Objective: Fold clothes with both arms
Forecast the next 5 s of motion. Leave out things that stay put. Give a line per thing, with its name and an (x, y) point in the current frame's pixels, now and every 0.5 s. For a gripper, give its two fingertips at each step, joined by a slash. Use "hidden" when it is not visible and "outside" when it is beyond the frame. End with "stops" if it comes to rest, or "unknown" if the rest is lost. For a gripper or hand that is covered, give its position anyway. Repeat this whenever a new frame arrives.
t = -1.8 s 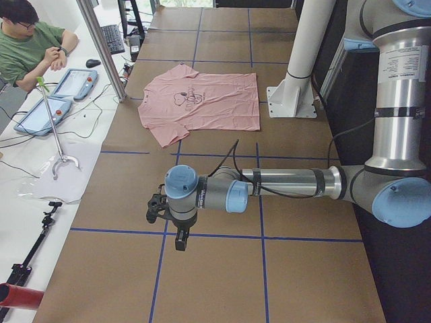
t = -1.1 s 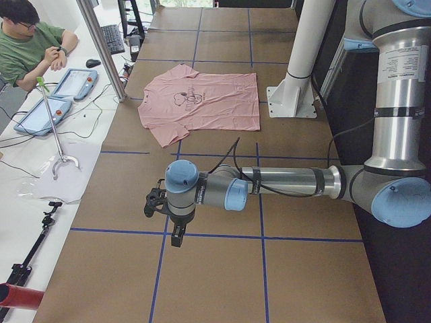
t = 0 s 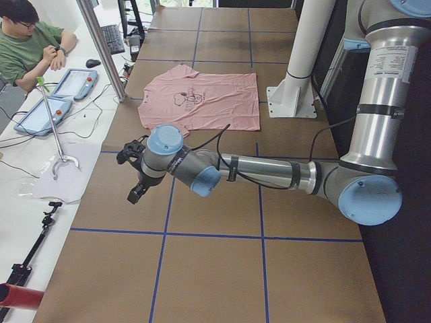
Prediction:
robot's left gripper: (136, 201)/(152, 183) (125, 189)/(142, 171) (124, 184)/(141, 166) stops
robot's right gripper: (191, 7)/(188, 0) (181, 27)/(178, 20) (177, 50)/(177, 46) (181, 62)/(181, 59) (181, 64)/(182, 61) (182, 66)/(182, 62) (182, 66)/(183, 63) (182, 65)/(182, 65) (176, 67)/(177, 67) (176, 78)/(176, 78) (178, 85)/(179, 81)

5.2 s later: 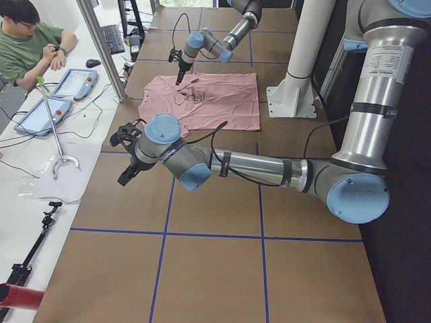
robot's left gripper: (124, 181)/(142, 164) (138, 160)/(152, 145) (151, 145)/(157, 131) (158, 146)/(161, 135) (163, 147)/(165, 138) (163, 148)/(165, 140) (163, 147)/(164, 141) (163, 143)/(163, 142) (161, 122)/(161, 121) (166, 109)/(166, 109) (169, 107)/(170, 105)
robot's right gripper: (177, 85)/(179, 80) (169, 67)/(170, 59) (171, 38)/(169, 32) (173, 33)/(172, 27) stops

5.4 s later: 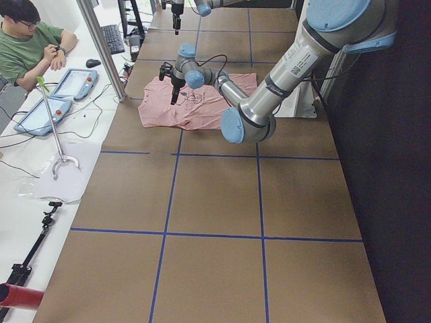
robot's left gripper: (172, 105)/(175, 93) (187, 107)/(190, 94) (218, 112)/(220, 98) (248, 123)/(247, 110) (254, 132)/(253, 123) (254, 133)/(253, 125) (255, 131)/(254, 124) (257, 128)/(257, 127) (258, 123)/(258, 123) (258, 120)/(258, 119) (258, 119)/(258, 118)
robot's right gripper: (177, 36)/(175, 30) (199, 50)/(198, 45) (234, 67)/(233, 62) (245, 71)/(245, 65) (246, 71)/(245, 65) (246, 71)/(245, 65) (246, 71)/(245, 65) (246, 71)/(245, 65) (246, 73)/(246, 68) (249, 75)/(250, 70) (251, 76)/(251, 71)

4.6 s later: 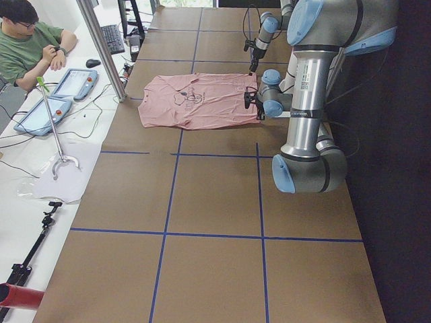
pink T-shirt: (200, 102) (200, 101) (200, 101) (200, 101) (201, 99) (202, 97) (208, 97) (206, 99) (198, 102) stops
robot's left gripper: (258, 119)/(258, 119) (258, 118)/(258, 118) (258, 117)/(258, 117) (258, 116)/(258, 116) (258, 115)/(258, 115) (263, 98)/(263, 98) (260, 76)/(260, 76) (219, 87)/(219, 87) (187, 104)/(187, 104) (173, 117)/(173, 116) (172, 125)/(172, 125)
robot's right gripper: (250, 76)/(251, 70) (251, 77)/(251, 71) (253, 78)/(253, 72) (253, 77)/(254, 74) (253, 75)/(253, 75) (257, 60)/(257, 60) (258, 37)/(258, 37) (227, 40)/(227, 40) (198, 57)/(198, 57) (182, 67)/(182, 67) (181, 70)/(181, 70)

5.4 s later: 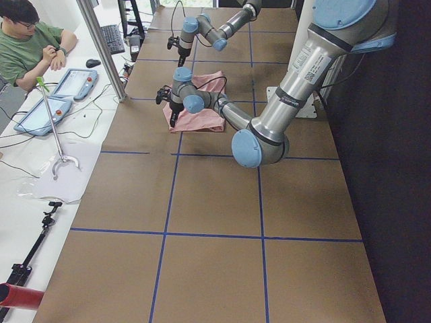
pink T-shirt: (195, 103) (195, 103) (195, 103) (195, 103) (195, 103) (194, 103) (190, 109) (182, 117) (179, 121) (177, 122) (175, 123)
robot's left gripper: (173, 127)/(175, 122) (189, 126)/(194, 113) (217, 127)/(218, 117) (222, 129)/(223, 121) (222, 129)/(222, 125) (221, 127)/(221, 127) (202, 135)/(202, 135) (158, 149)/(158, 149) (136, 153)/(137, 151) (132, 157)/(140, 147) (132, 156)/(142, 144)
robot's right gripper: (180, 71)/(181, 69) (181, 64)/(182, 57) (183, 62)/(183, 54) (183, 62)/(184, 54) (183, 62)/(184, 54) (183, 62)/(184, 54) (183, 62)/(184, 54) (183, 62)/(184, 54) (182, 62)/(183, 54) (182, 69)/(185, 62) (180, 88)/(184, 84)

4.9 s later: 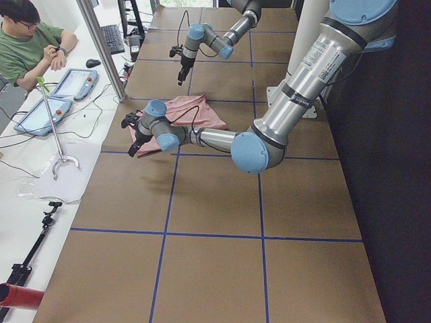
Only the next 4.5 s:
robot's right gripper: (180, 84)/(184, 80) (182, 96)/(185, 91) (186, 99)/(189, 94) stops

